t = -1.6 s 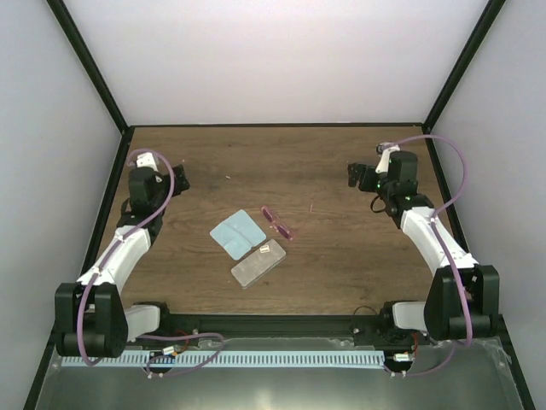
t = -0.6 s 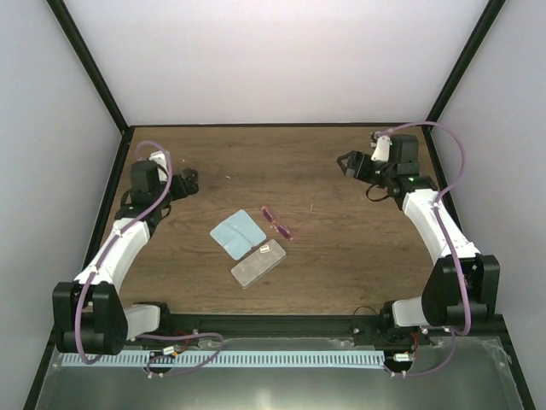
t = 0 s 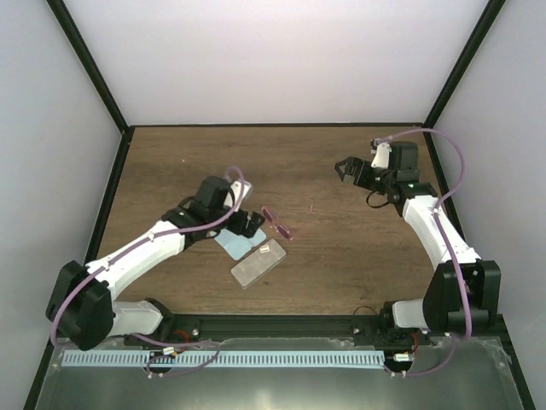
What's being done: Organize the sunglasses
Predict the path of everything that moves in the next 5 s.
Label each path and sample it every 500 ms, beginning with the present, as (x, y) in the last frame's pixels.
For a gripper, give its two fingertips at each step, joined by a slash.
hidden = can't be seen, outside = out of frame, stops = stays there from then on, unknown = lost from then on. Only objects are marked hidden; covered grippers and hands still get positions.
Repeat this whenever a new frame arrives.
grey glasses case with green lining: (258, 263) (266, 254) (273, 245) (280, 237) (287, 228) (294, 219) (301, 210) (308, 201) (311, 195) (311, 192) (311, 188)
left gripper: (251, 237)/(264, 219) (260, 230)/(271, 214) (270, 224)/(279, 210) (280, 218)/(287, 206) (289, 211)/(295, 201) (299, 205)/(303, 197) (308, 199)/(310, 193) (318, 193)/(318, 188) (322, 188)/(321, 184) (321, 184)/(321, 181) (321, 181)/(320, 177)
right gripper: (343, 180)/(334, 165) (341, 182)/(333, 168) (338, 183)/(332, 171) (336, 184)/(331, 174) (334, 186)/(329, 177) (332, 187)/(328, 180) (329, 188)/(327, 183) (327, 190)/(326, 186) stops

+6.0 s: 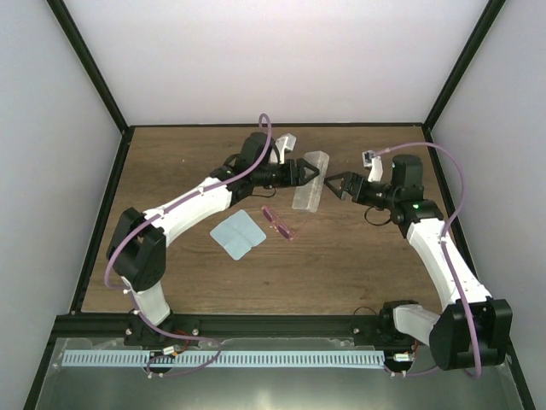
grey glasses case with green lining: (311, 181) (310, 184) (309, 186) (308, 184) (307, 182) (322, 218) (332, 250) (329, 254) stops
left gripper: (319, 173)/(318, 170) (318, 176)/(317, 173) (317, 178)/(316, 174) (316, 174)/(315, 171) (314, 171)/(314, 168) (330, 208)/(331, 205) (341, 242)/(344, 238) (340, 243)/(343, 239) (344, 222)/(346, 218) (338, 195)/(340, 191) (326, 191)/(327, 187)
right gripper: (325, 183)/(324, 179) (321, 184)/(321, 181) (318, 186)/(318, 183) (318, 190)/(318, 187) (318, 192)/(318, 189) (339, 193)/(336, 186) (355, 197)/(350, 186) (357, 202)/(351, 191) (358, 216)/(353, 206) (353, 242)/(350, 236) (339, 265)/(336, 259)

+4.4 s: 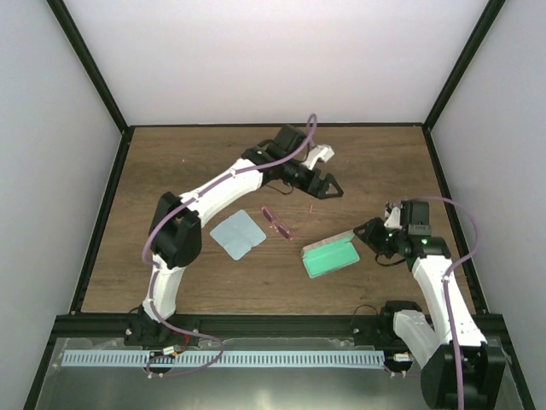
grey glasses case with green lining: (329, 255) (329, 255) (329, 253) (327, 246) (326, 240) (328, 230) (328, 228) (324, 231) (317, 243) stops
left gripper: (341, 196)/(343, 192) (329, 192)/(330, 188) (323, 189)/(325, 185) (315, 188)/(316, 184) (305, 187)/(306, 183) (303, 194)/(305, 190) (301, 196)/(303, 191) (295, 199)/(296, 195) (292, 202)/(294, 198) (290, 208)/(292, 203) (287, 207)/(289, 203)
right gripper: (357, 236)/(353, 230) (342, 260)/(339, 255) (334, 257)/(331, 252) (337, 245)/(335, 241) (344, 239)/(341, 235) (344, 241)/(342, 236) (333, 240)/(331, 234) (321, 242)/(319, 237) (311, 249)/(309, 243) (317, 247)/(317, 238) (319, 259)/(320, 252)

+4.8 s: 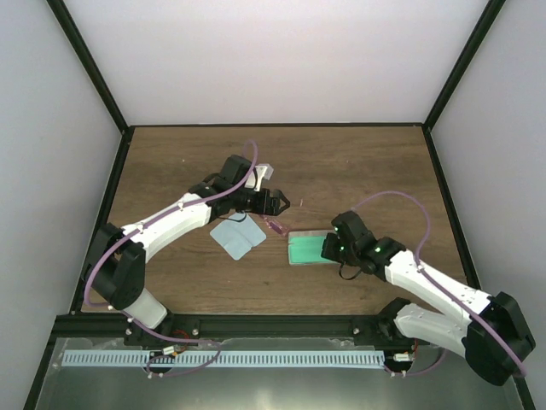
grey glasses case with green lining: (316, 248) (316, 247) (302, 230) (299, 217) stops
pink sunglasses: (272, 220) (272, 220) (264, 209) (255, 197) stops
light blue cleaning cloth: (238, 234) (238, 234) (238, 234) (238, 234) (238, 234) (238, 235) (246, 250) (253, 266) (258, 268) (266, 272) (274, 275)
left gripper: (288, 207)/(290, 202) (286, 208)/(288, 203) (282, 209)/(285, 204) (273, 209)/(277, 204) (257, 229)/(261, 223) (245, 247)/(250, 241) (257, 273)/(264, 267) (270, 274)/(277, 268) (259, 241)/(263, 234) (248, 239)/(251, 232) (236, 236)/(240, 230)
right gripper: (322, 256)/(322, 249) (315, 262)/(315, 256) (298, 243)/(298, 238) (294, 230)/(294, 224) (300, 235)/(300, 228) (291, 233)/(290, 221) (286, 232)/(285, 217) (285, 234)/(283, 221) (284, 245)/(281, 235) (286, 261)/(283, 252) (287, 277)/(285, 269)

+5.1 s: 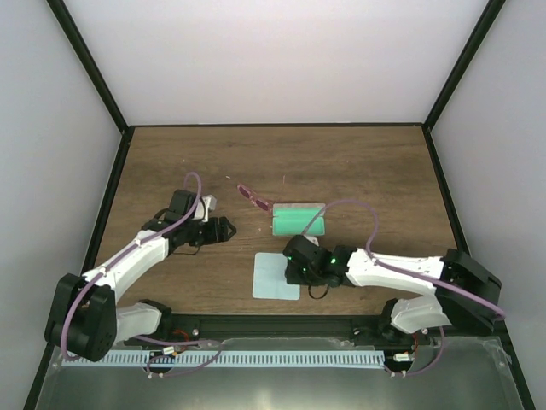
left gripper: (233, 236)/(236, 229) (235, 240)/(238, 234) (237, 244)/(241, 238) (238, 244)/(241, 239) (238, 245)/(241, 240) (247, 253)/(251, 248) (256, 261)/(260, 255) (262, 261)/(267, 255) stops
right gripper: (288, 282)/(286, 274) (288, 271)/(290, 267) (288, 260)/(295, 261) stops

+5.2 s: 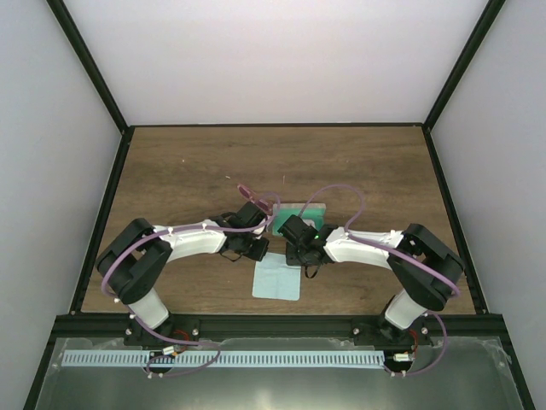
left gripper: (262, 259)/(265, 255) (263, 256)/(265, 254) (264, 251)/(266, 248) (261, 249)/(263, 246) (259, 252)/(260, 250) (256, 258)/(258, 255) (254, 264)/(255, 261) (254, 268)/(256, 265) (254, 270)/(255, 268) stops
right gripper: (289, 264)/(293, 264) (288, 264)/(292, 264) (285, 260)/(289, 260) (283, 259)/(287, 259) (281, 264)/(285, 264) (280, 269)/(283, 269) (281, 271)/(284, 271) (281, 274)/(285, 274) (281, 278)/(284, 278) (281, 281)/(284, 281) (281, 283)/(285, 283)

